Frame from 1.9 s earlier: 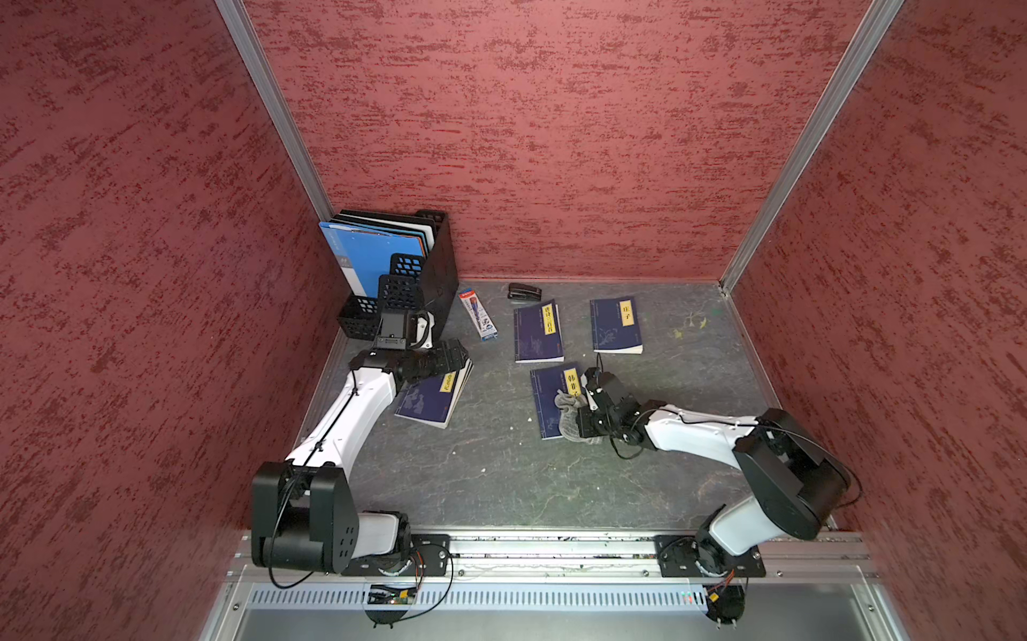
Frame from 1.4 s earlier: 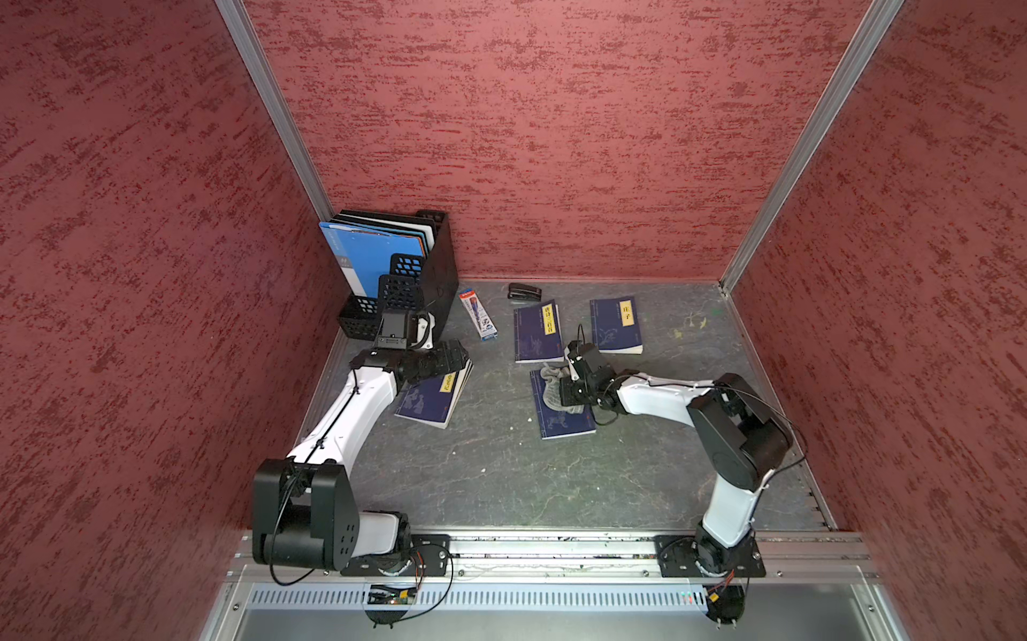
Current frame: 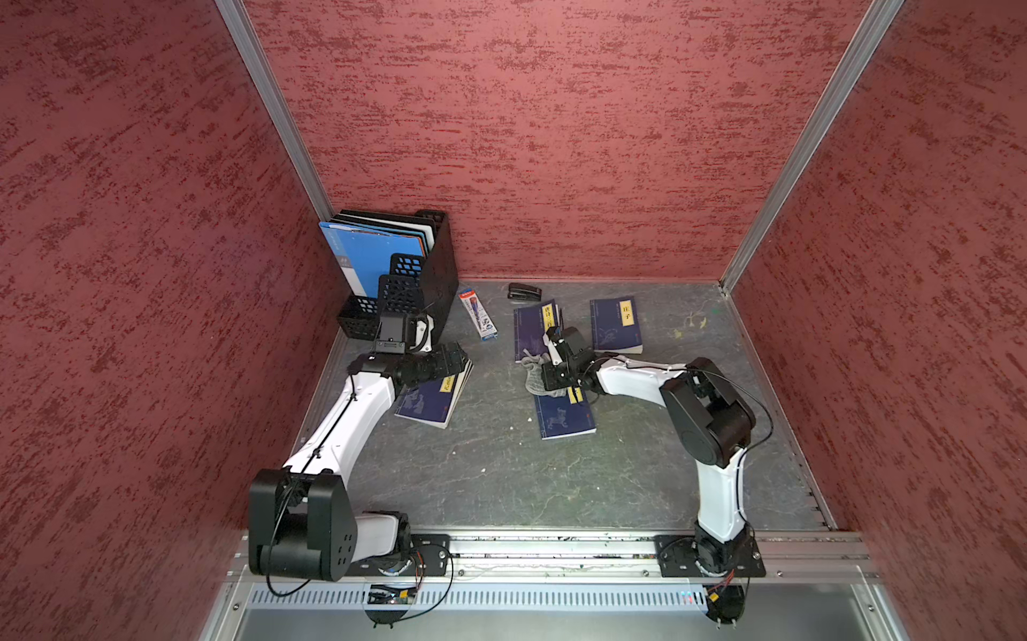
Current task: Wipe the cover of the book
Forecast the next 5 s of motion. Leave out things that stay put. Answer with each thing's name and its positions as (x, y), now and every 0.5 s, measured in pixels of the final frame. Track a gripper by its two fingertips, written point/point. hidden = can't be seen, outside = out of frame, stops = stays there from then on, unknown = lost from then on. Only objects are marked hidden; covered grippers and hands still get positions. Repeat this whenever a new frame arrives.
grey cloth: (544, 378) (535, 384) (535, 387) (538, 420) (539, 426) (554, 418) (548, 401) (549, 397) (556, 402) (562, 407) (559, 382)
robot's right gripper: (544, 377)/(547, 376) (545, 403)/(548, 402) (535, 377)/(537, 377) (543, 424)/(545, 423) (545, 431)/(547, 430) (557, 420)/(559, 420) (540, 381)/(542, 381) (559, 424)/(562, 424) (544, 375)/(546, 375) (572, 416)/(574, 416) (561, 374)/(563, 374)

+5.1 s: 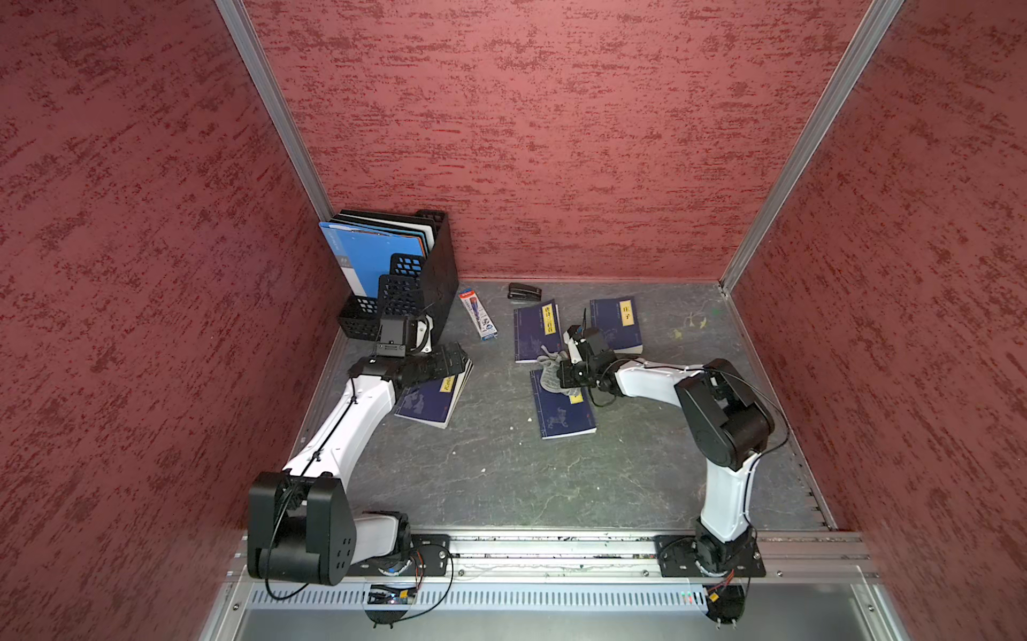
grey cloth: (557, 373) (569, 393) (565, 373) (585, 392) (591, 401) (580, 385) (572, 396) (568, 417) (557, 398) (542, 423) (573, 380)
robot's right gripper: (561, 374)/(564, 374) (576, 416)/(579, 416) (570, 373)/(572, 373) (587, 394)/(589, 394) (597, 410)/(600, 410) (583, 375)/(585, 375) (570, 399)/(572, 398) (572, 428)/(574, 428) (558, 384)/(560, 383) (541, 424)/(544, 424) (576, 381)/(581, 380)

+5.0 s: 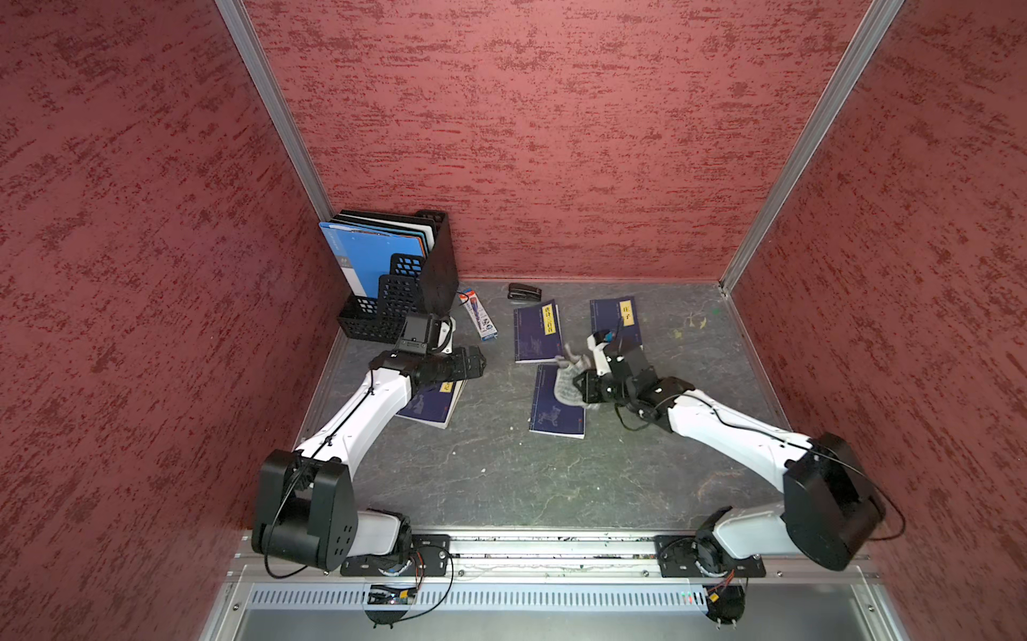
grey cloth: (573, 380) (626, 389) (627, 405) stops
navy book with yellow label: (558, 401) (558, 401) (558, 401) (558, 401) (558, 401) (558, 401) (548, 395) (537, 388) (510, 377) (457, 372) (441, 385)
robot's left gripper: (450, 368)/(485, 362) (487, 384)/(522, 383) (499, 392)/(532, 391) (517, 387)/(547, 386) (527, 393)/(552, 390) (536, 395)/(555, 390) (543, 388)/(550, 386) (544, 389)/(546, 388) (492, 365)/(495, 364) (428, 364)/(430, 362) (423, 375)/(425, 374)
robot's right gripper: (576, 381)/(581, 380) (626, 386)/(642, 389) (609, 367)/(633, 370) (575, 393)/(591, 394) (583, 405)/(591, 406) (579, 404)/(584, 404) (578, 402)/(583, 403) (572, 401)/(587, 402) (569, 386)/(592, 384) (560, 385)/(583, 381) (556, 385)/(578, 379)

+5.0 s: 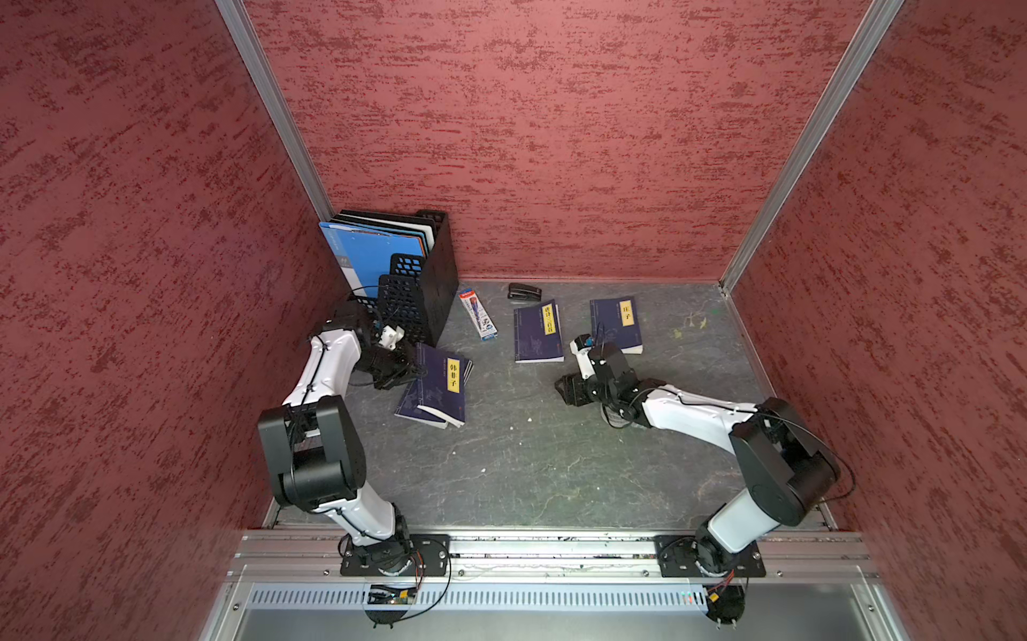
robot's left gripper: (423, 375)/(425, 374) (418, 374)/(421, 372) (419, 376)/(422, 375) (419, 376)/(422, 375) (405, 378)/(420, 377) (407, 378)/(438, 378) (436, 407)/(467, 407) (425, 415)/(457, 415) (418, 418)/(450, 417) (435, 403)/(468, 401) (493, 344)/(517, 338)
robot's right gripper: (556, 385)/(578, 379) (557, 390)/(579, 384) (556, 389)/(577, 383) (556, 389)/(577, 383) (556, 389)/(577, 383) (556, 391)/(577, 385) (556, 392)/(577, 386) (556, 391)/(577, 385) (556, 392)/(578, 386) (557, 387)/(579, 381) (551, 337)/(569, 335)

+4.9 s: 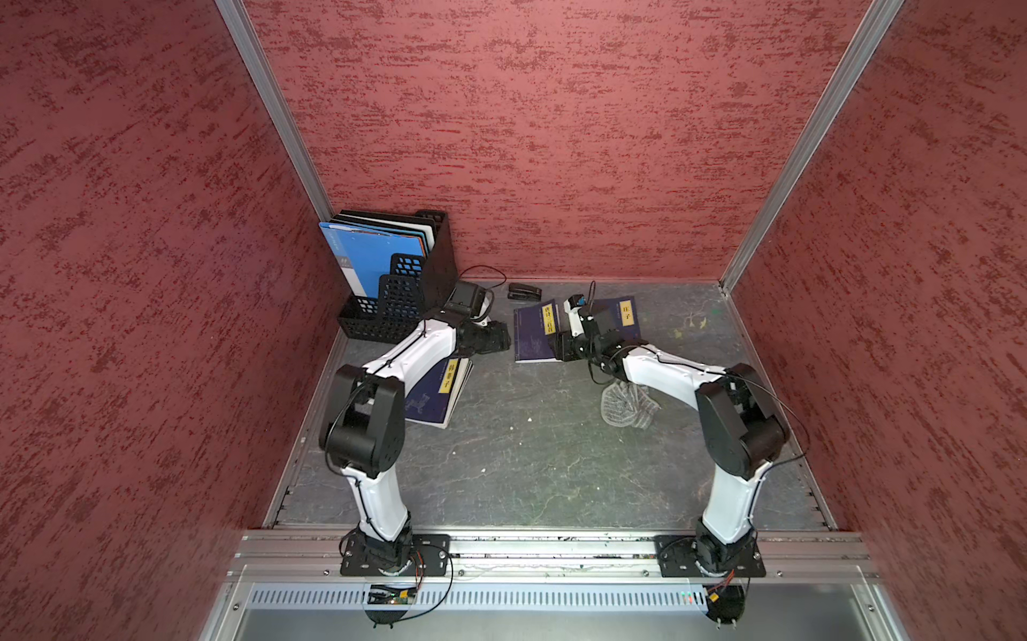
grey cloth: (627, 405) (627, 405) (627, 405) (627, 405) (627, 405) (627, 405) (627, 405) (627, 405) (621, 395) (587, 346) (569, 355)
navy book with yellow label: (538, 332) (538, 332) (538, 332) (542, 340) (552, 389) (551, 395) (551, 401) stops
robot's left gripper: (483, 347)/(510, 342) (506, 348)/(526, 341) (516, 349)/(527, 344) (521, 357)/(524, 355) (530, 411)/(533, 410) (518, 421)/(530, 418) (502, 403)/(519, 399) (500, 401)/(517, 397) (499, 400)/(516, 397) (495, 398)/(512, 394) (472, 396)/(500, 391)
robot's right gripper: (550, 340)/(570, 338) (557, 344)/(571, 343) (554, 349)/(564, 348) (560, 358)/(567, 357) (571, 404)/(578, 403) (576, 407)/(594, 404) (605, 391)/(637, 391) (611, 412)/(643, 412) (620, 404)/(627, 404) (594, 364)/(596, 364) (553, 384)/(556, 383)

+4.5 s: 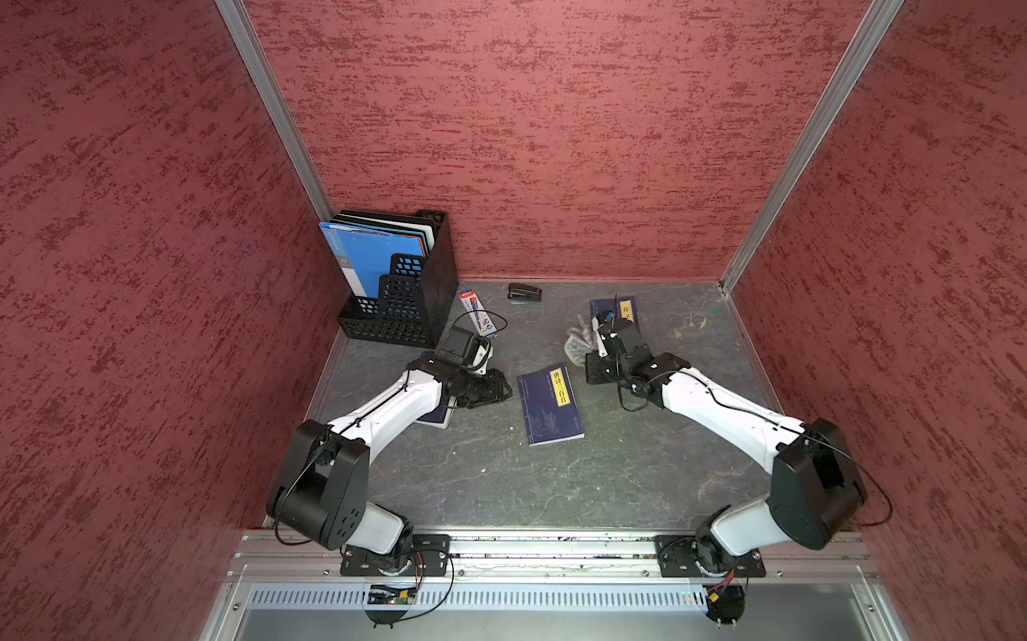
grey cloth: (581, 343) (568, 356) (556, 369) (545, 382) (555, 387) (551, 401) (541, 359) (545, 358) (549, 361) (549, 403) (534, 370)
robot's left gripper: (494, 397)/(511, 393) (471, 396)/(498, 391) (453, 397)/(484, 390) stops
robot's right gripper: (588, 363)/(591, 362) (553, 386)/(556, 385) (559, 418)/(562, 417) (554, 395)/(556, 394) (563, 412)/(566, 412) (561, 419)/(564, 418) (551, 376)/(554, 376) (563, 417)/(565, 416) (557, 376)/(560, 376) (561, 426)/(564, 426) (544, 385)/(547, 384)

